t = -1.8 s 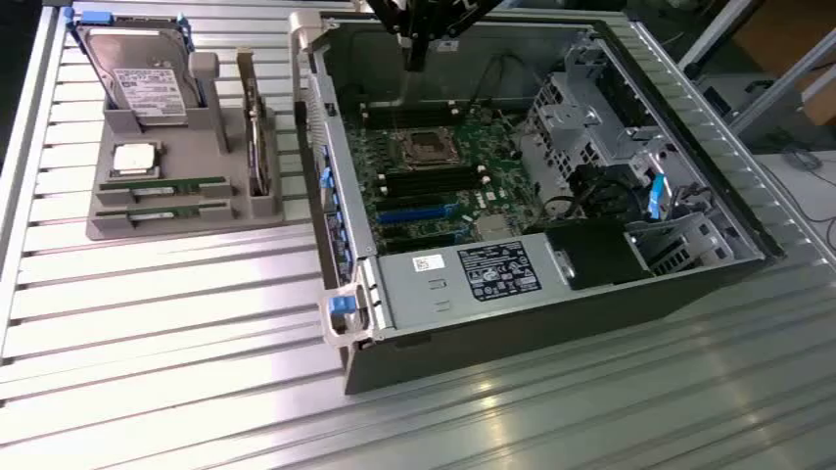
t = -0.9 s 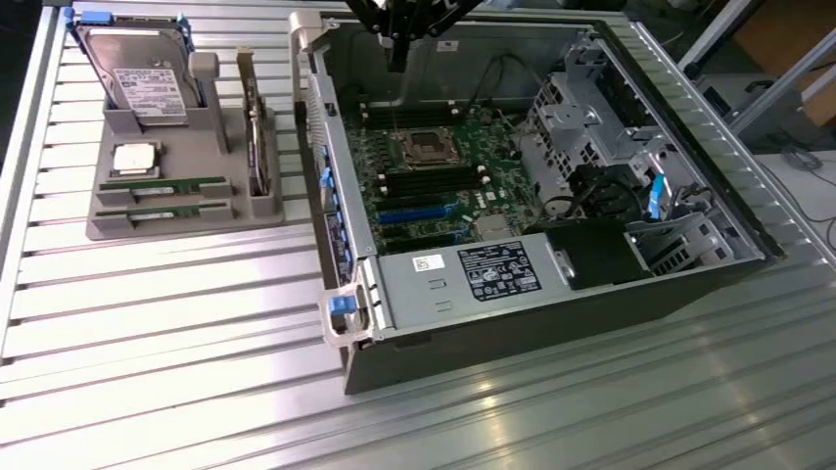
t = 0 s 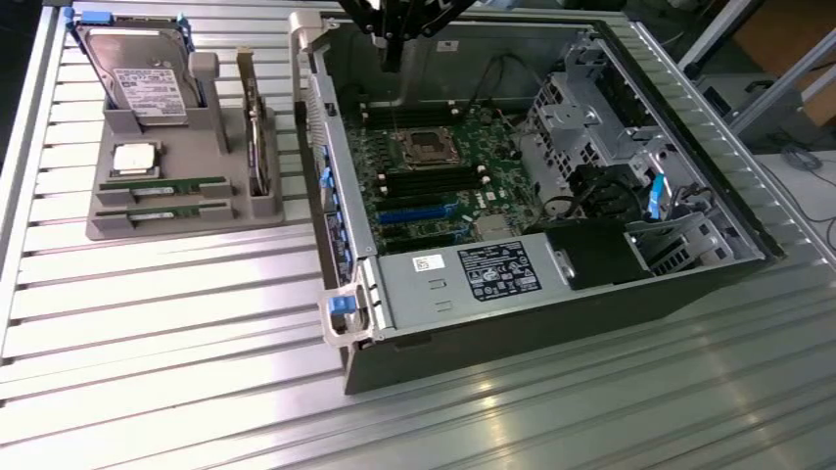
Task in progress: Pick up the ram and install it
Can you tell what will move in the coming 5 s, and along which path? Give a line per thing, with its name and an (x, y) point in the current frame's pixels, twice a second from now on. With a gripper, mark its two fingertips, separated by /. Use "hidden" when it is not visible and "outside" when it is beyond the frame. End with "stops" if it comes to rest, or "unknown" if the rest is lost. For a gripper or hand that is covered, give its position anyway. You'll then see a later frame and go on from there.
gripper: (363, 142)/(360, 141) (359, 141)/(355, 141) (355, 141)/(351, 141) (350, 141)/(346, 141) (346, 141)/(343, 141) (345, 141)/(341, 141) (343, 141)/(339, 141) (341, 141)/(337, 141) (340, 141)/(336, 141) (338, 141)/(334, 141) (333, 141)/(330, 141)

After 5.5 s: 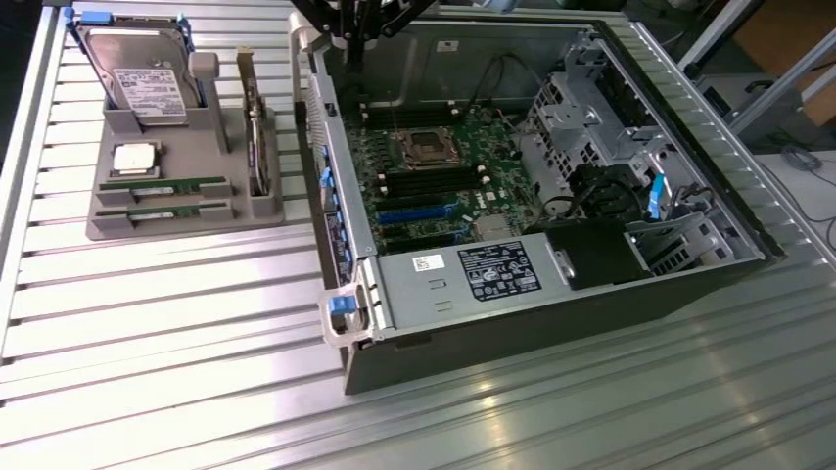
gripper: (328, 141)/(324, 141) (321, 141)/(317, 140) (311, 140)/(308, 140) (309, 140)/(305, 140) (305, 140)/(302, 140) (302, 140)/(298, 140) (299, 140)/(296, 140) (295, 140)/(292, 140) (293, 140)/(289, 140) stops

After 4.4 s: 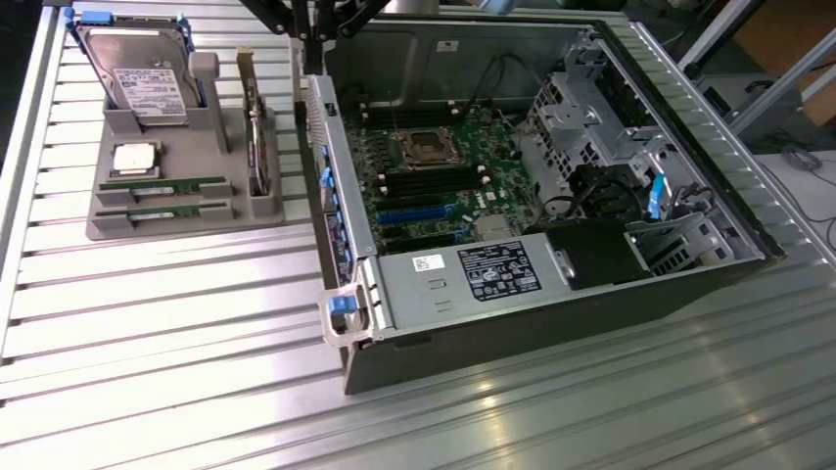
gripper: (292, 140)/(288, 140) (288, 140)/(284, 140) (284, 140)/(280, 140) (281, 140)/(278, 140) (279, 140)/(275, 140) (276, 140)/(272, 140) (270, 140)/(266, 140) (264, 140)/(260, 140) (260, 140)/(256, 140) (255, 140)/(252, 140) (252, 140)/(248, 140)

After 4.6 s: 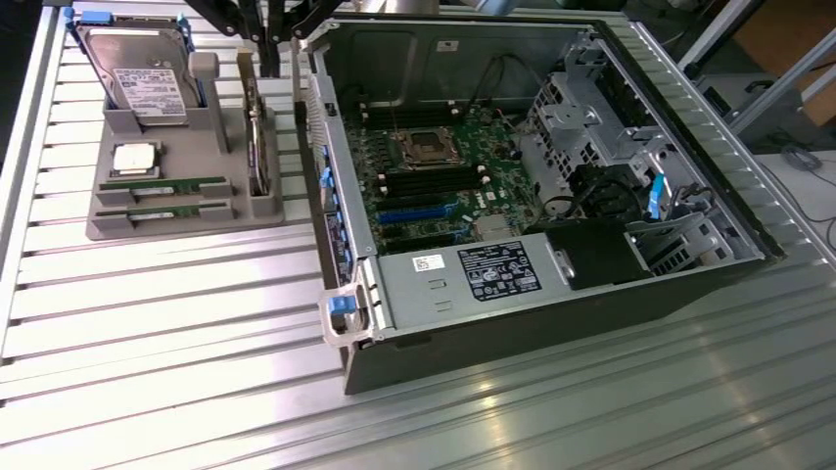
gripper: (254, 140)/(251, 140) (251, 140)/(247, 140) (248, 140)/(244, 140) (244, 140)/(241, 140) (242, 140)/(238, 140) (239, 140)/(235, 140) (234, 140)/(230, 140) (224, 140)/(220, 139) (215, 139)/(211, 139) (205, 139)/(201, 139) (196, 139)/(193, 139)

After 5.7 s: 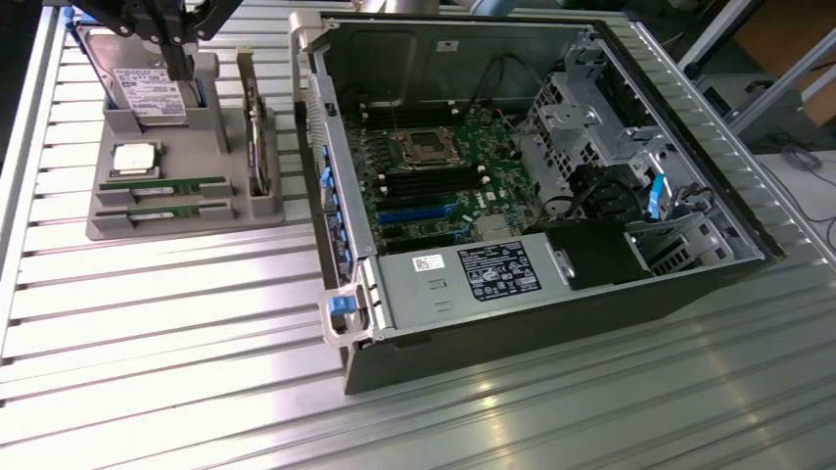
gripper: (182, 139)/(178, 138) (175, 138)/(171, 138) (168, 138)/(164, 138) (163, 138)/(160, 138) (157, 138)/(153, 138) (147, 138)/(144, 137) stops

